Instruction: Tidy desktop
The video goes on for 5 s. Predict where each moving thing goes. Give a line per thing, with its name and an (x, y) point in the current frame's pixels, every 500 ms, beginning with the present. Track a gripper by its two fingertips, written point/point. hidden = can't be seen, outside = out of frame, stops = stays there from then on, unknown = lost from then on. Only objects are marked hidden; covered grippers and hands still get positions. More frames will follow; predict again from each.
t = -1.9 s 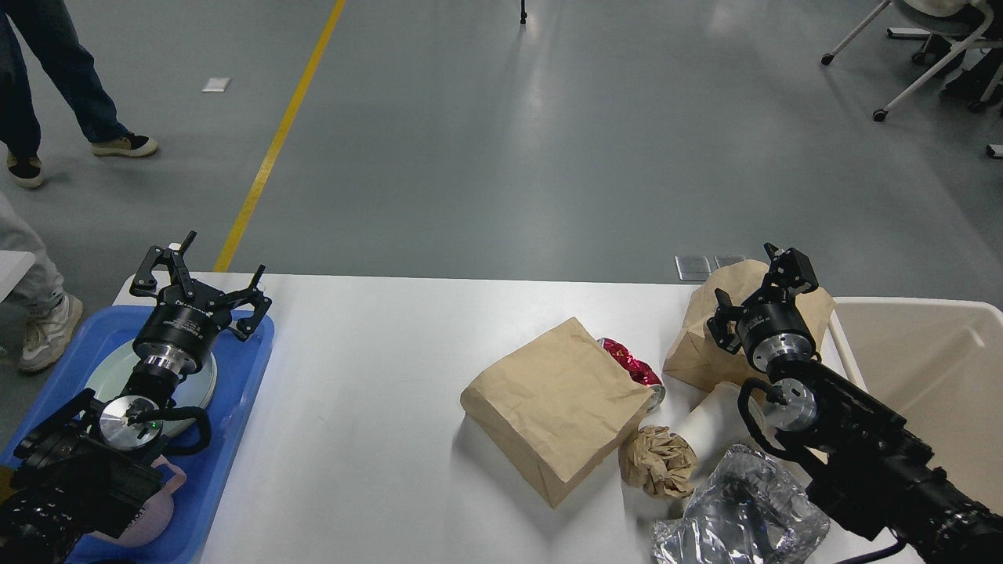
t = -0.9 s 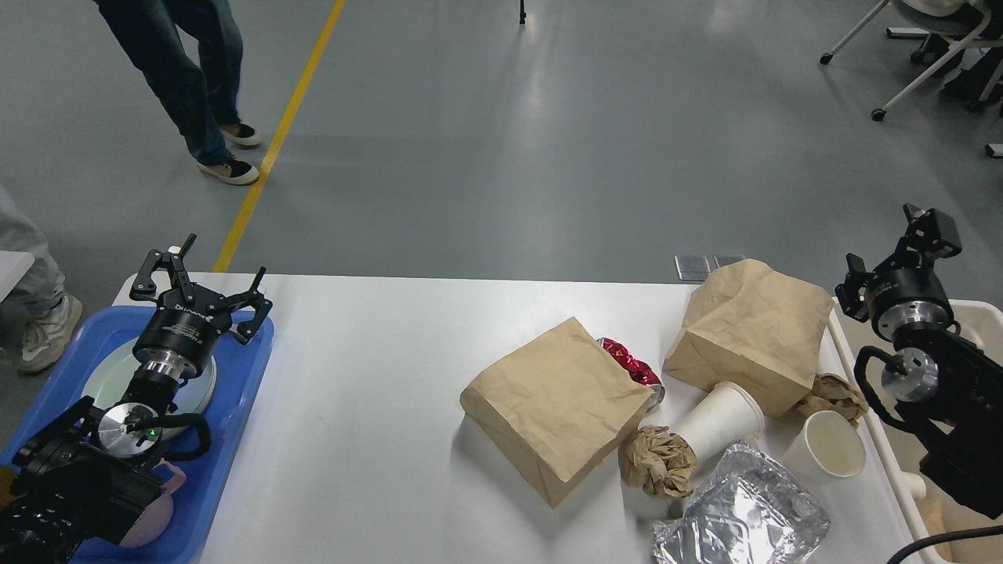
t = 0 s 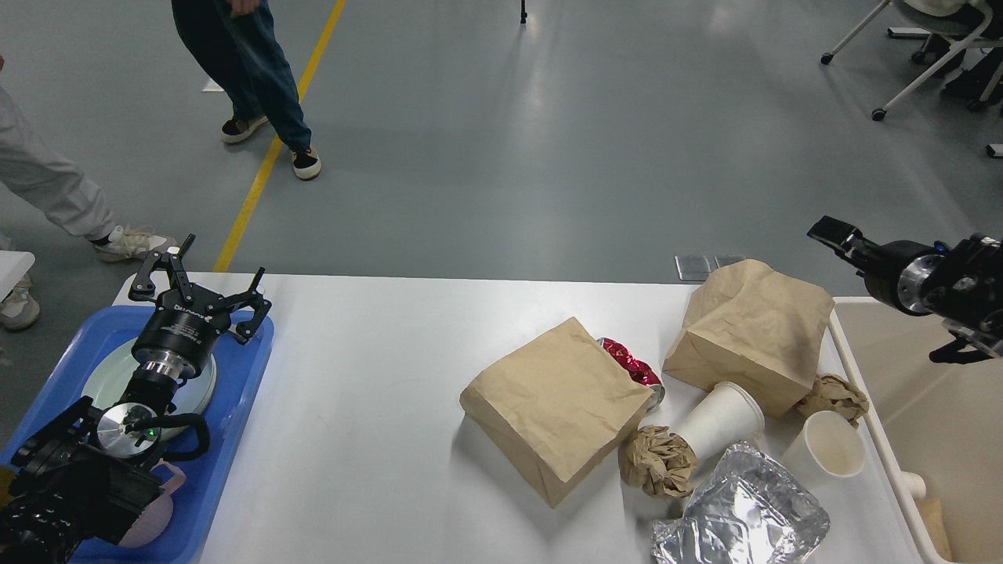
small brown paper bag: (748, 334) (748, 334) (747, 334) (744, 334) (734, 319) (726, 296) (816, 317) (913, 371) (957, 441) (938, 445) (920, 448)
robot's right gripper: (811, 231)/(857, 266) (754, 300)/(817, 327) (793, 317)/(855, 341) (771, 329)/(816, 352) (758, 338)/(758, 338) (771, 279)/(771, 279) (880, 100)/(880, 100) outside outside (883, 276)/(945, 314) (779, 267)/(849, 305)

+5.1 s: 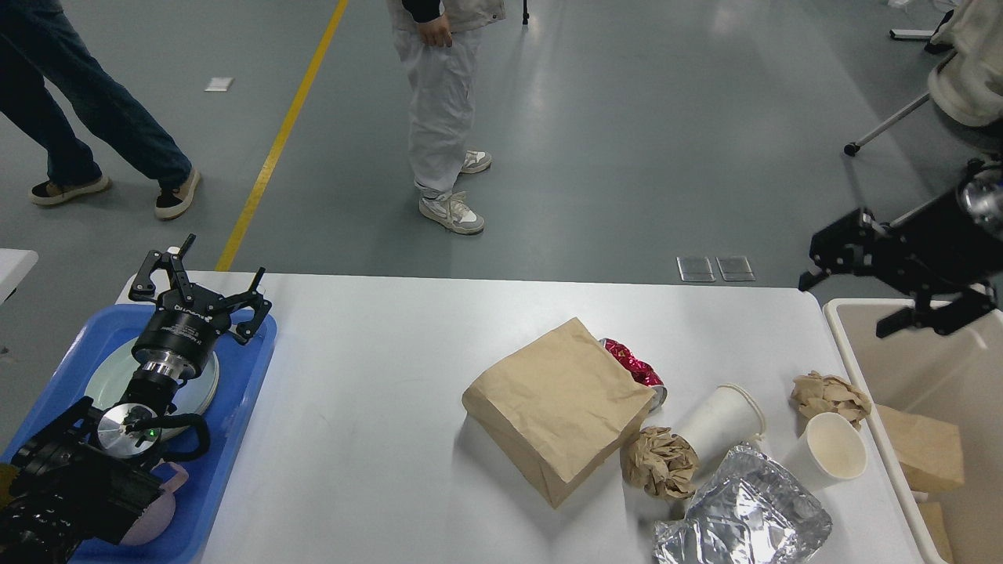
white paper cup: (821, 450) (821, 450) (822, 449) (829, 439) (837, 430) hidden hidden hidden (965, 516) (947, 536) (950, 537)
robot's right gripper: (796, 289)/(866, 329) (848, 432)/(919, 477) (840, 455)/(895, 488) (847, 475)/(847, 475) (861, 447)/(861, 447) (896, 321)/(896, 321) outside outside outside (748, 204)/(806, 226) (607, 193)/(674, 212)

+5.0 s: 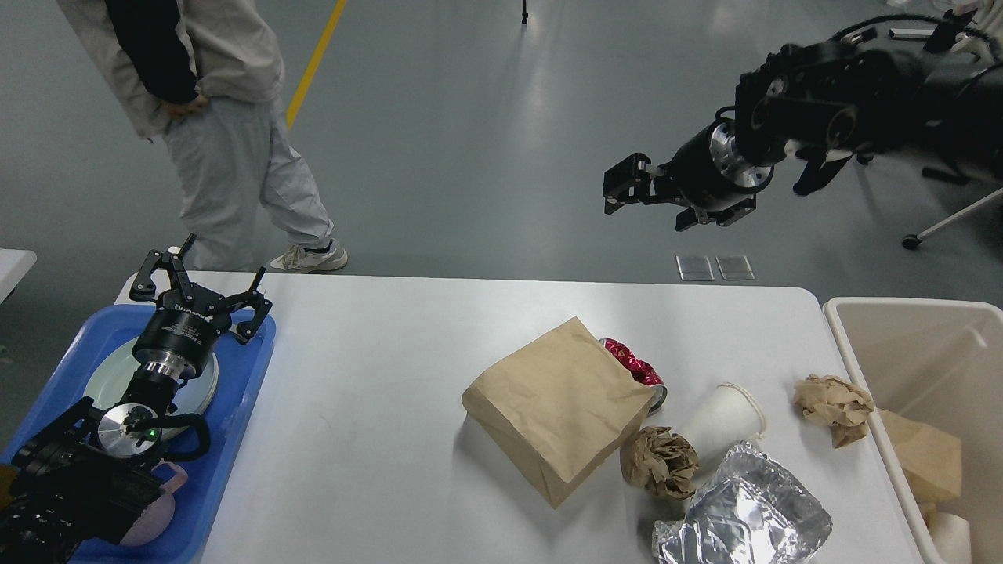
crumpled brown paper ball: (832, 407) (832, 407) (832, 407) (832, 408) (832, 411) (830, 413) (852, 351) (841, 219) (991, 376) (925, 464) (921, 508)
robot's right gripper: (605, 200)/(671, 217) (661, 219)/(729, 247) (688, 282)/(752, 308) (766, 357)/(830, 377) (811, 382)/(877, 401) (822, 418)/(822, 418) (857, 357)/(857, 357) (833, 212)/(833, 212) (968, 350)/outside (950, 389)/outside (809, 328)/(870, 365)

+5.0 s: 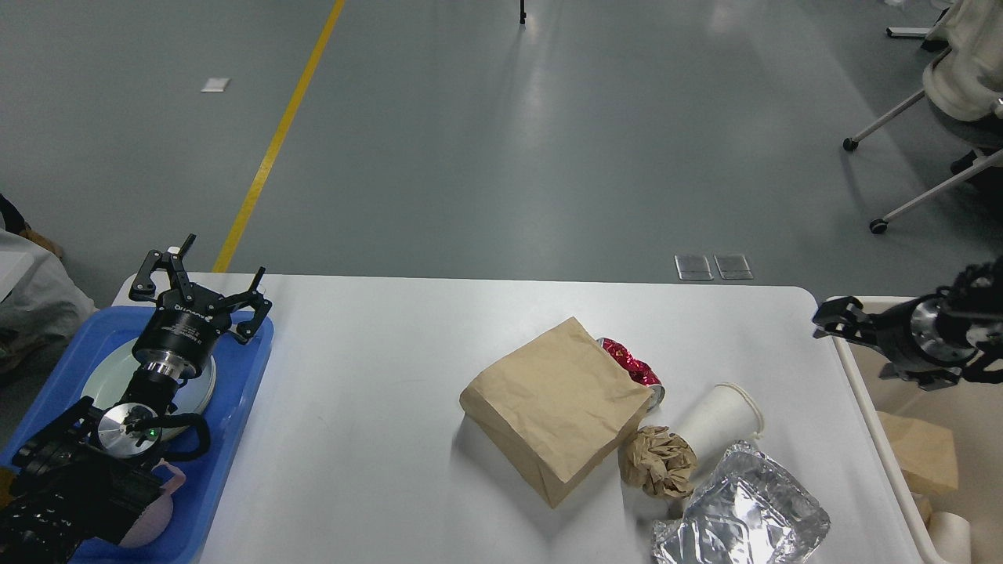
white paper cup: (718, 421) (718, 421) (715, 421) (705, 407) (689, 410) (755, 279) (918, 322) (981, 450) (954, 538) (952, 553) (953, 553)
robot's right gripper: (809, 328)/(870, 365) (714, 366)/(772, 404) (686, 391)/(737, 427) (687, 394)/(720, 418) (683, 412)/(683, 412) (756, 282)/(756, 282) (939, 292)/(958, 314) (979, 401)/outside (896, 317)/(953, 362) (720, 264)/(794, 294) (640, 370)/(698, 404)

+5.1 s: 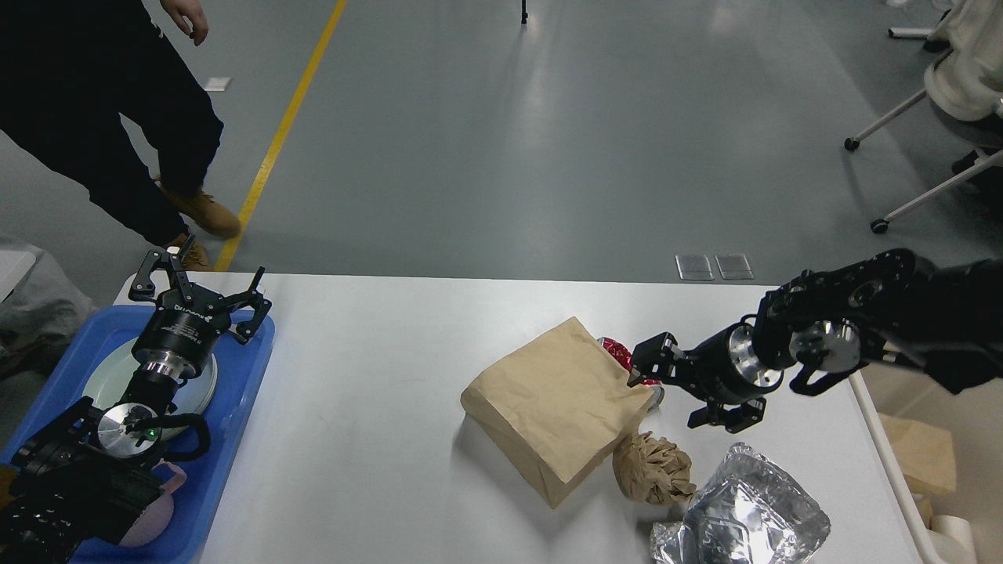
large brown paper bag: (556, 409) (556, 409) (567, 398) (682, 371) (830, 344) (978, 389) (959, 477) (956, 495) stops
crushed red can: (630, 371) (630, 371) (635, 364) (644, 361) (648, 357) stops
robot's right gripper: (628, 380)/(683, 417) (611, 406)/(619, 412) (613, 390)/(613, 390) (656, 336)/(656, 336) (762, 241)/(762, 241) outside outside (878, 264)/(941, 301) (702, 215)/(771, 236) (637, 335)/(695, 341) (635, 351)/(681, 357)

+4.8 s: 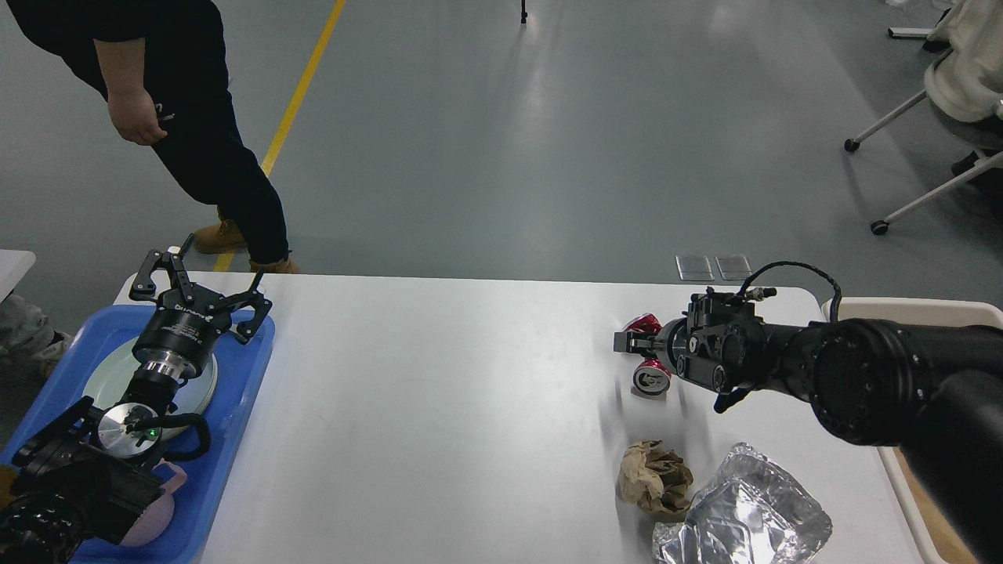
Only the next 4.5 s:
crushed red can: (650, 354) (649, 355) (647, 353) (624, 369) (611, 381) (611, 381) (611, 381) (615, 382) (662, 325) (775, 225)
robot's right gripper: (628, 343)/(684, 349) (650, 364)/(668, 367) (655, 361)/(658, 362) (701, 297)/(703, 298) (643, 302)/(693, 319) (594, 347)/(643, 359) (577, 367)/(618, 377) (604, 385)/(604, 385) (639, 348)/(639, 348) (734, 173)/(734, 173)

